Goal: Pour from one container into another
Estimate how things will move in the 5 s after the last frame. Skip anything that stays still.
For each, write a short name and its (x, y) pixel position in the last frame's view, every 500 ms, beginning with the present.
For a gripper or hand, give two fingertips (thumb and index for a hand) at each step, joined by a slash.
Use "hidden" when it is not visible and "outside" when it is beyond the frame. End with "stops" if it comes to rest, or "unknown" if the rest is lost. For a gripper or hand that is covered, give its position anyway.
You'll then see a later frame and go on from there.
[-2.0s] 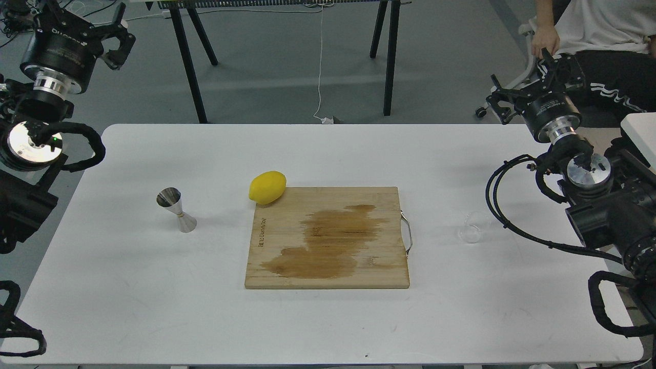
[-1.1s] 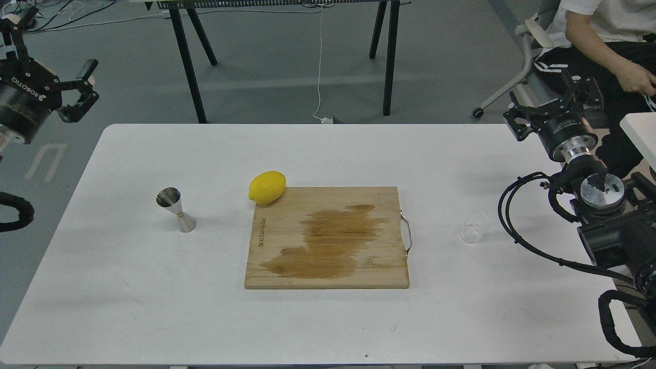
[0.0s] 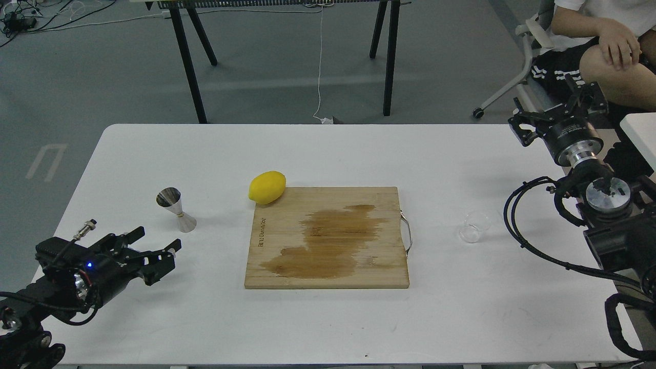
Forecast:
steel jigger: (176, 210) (176, 210) (176, 210) (175, 185) (222, 110) (322, 138) (329, 181) (339, 195) (341, 198) (338, 206) (335, 215)
human hand on the left: (637, 44)/(636, 62) (638, 90)/(627, 111) (641, 90)/(630, 111) (651, 88)/(644, 109) (646, 78)/(645, 97) (622, 50)/(622, 65) (645, 85)/(642, 102) outside outside outside (654, 80)/(654, 95)
robot's left gripper: (174, 243)/(139, 231) (185, 221)/(152, 214) (183, 206)/(174, 204) (180, 196)/(178, 195) (216, 94)/(215, 94) (340, 147)/(339, 147) (334, 190)/(333, 189) (341, 200)/(337, 196) (345, 203)/(336, 194) (347, 209)/(332, 196) (353, 212)/(331, 192)
robot's right gripper: (564, 82)/(517, 102) (570, 82)/(522, 103) (570, 83)/(523, 104) (570, 84)/(522, 105) (597, 79)/(547, 100) (622, 82)/(569, 103) (624, 83)/(571, 105) (624, 84)/(571, 106) (623, 86)/(571, 107) (620, 89)/(568, 110) (618, 90)/(567, 111)

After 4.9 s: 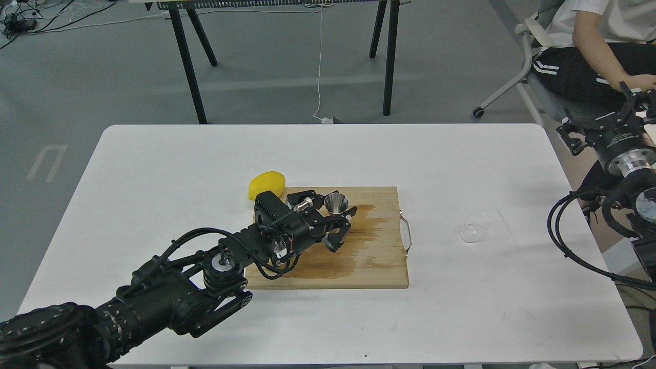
small clear glass cup: (474, 228) (474, 228) (474, 228) (474, 228) (474, 228) (474, 228) (474, 228) (474, 228) (458, 212) (400, 165) (350, 168)
robot's left gripper: (351, 211)/(331, 193) (363, 196)/(337, 174) (352, 90)/(313, 81) (230, 0)/(249, 48) (165, 19)/(203, 60) (149, 16)/(188, 58) (144, 19)/(184, 61) (140, 19)/(180, 60) (137, 18)/(177, 59) (135, 15)/(175, 57) (124, 15)/(165, 57)
robot's right gripper: (618, 90)/(567, 111) (620, 91)/(569, 113) (650, 80)/(594, 101) (604, 98)/(551, 117) (550, 158)/(505, 169) (515, 224)/(474, 230) (496, 231)/(458, 235) (482, 229)/(456, 231) (469, 220)/(455, 222) (414, 151)/(400, 161) (343, 159)/(336, 174)

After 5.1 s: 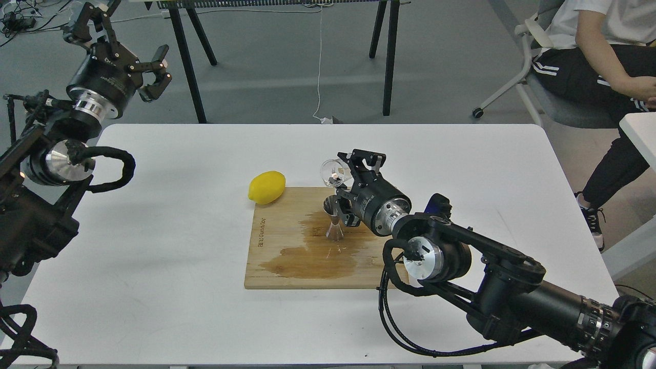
small clear glass cup: (336, 174) (335, 179) (340, 179) (340, 180) (336, 183) (333, 183) (330, 183) (342, 165) (384, 146) (457, 159) (488, 191)
human hand on the left: (654, 82)/(655, 100) (654, 82)/(655, 100) outside outside outside outside (540, 36)/(530, 39) (547, 29)/(537, 33) (562, 32)/(552, 39) (576, 49)/(569, 58) (580, 51)/(570, 59)
robot's left gripper: (124, 15)/(165, 57) (125, 16)/(166, 58) (127, 17)/(168, 59) (129, 18)/(169, 60) (130, 19)/(170, 60) (130, 19)/(170, 60) (130, 19)/(170, 60) (129, 19)/(170, 60) (129, 18)/(169, 59) (133, 18)/(173, 59) (137, 17)/(177, 59)
robot's right gripper: (338, 163)/(333, 178) (339, 166)/(336, 181) (344, 162)/(342, 177) (344, 164)/(345, 177) (342, 166)/(345, 178) (338, 167)/(343, 178) (325, 177)/(333, 185) (340, 161)/(348, 166) (384, 117)/(381, 132) (476, 157)/(462, 165) (480, 203)/(465, 204)

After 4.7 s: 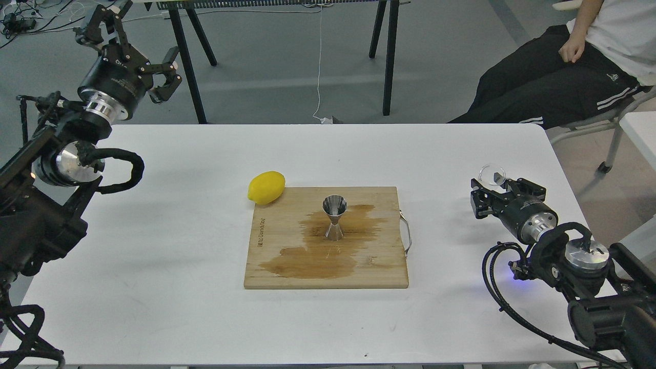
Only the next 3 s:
small clear glass cup: (492, 180) (485, 200) (480, 215) stops
robot's right gripper: (490, 181)/(476, 185) (480, 210)/(463, 211) (486, 215)/(460, 215) (483, 214)/(462, 214) (495, 214)/(459, 214) (505, 170)/(466, 176) (540, 42)/(489, 68)

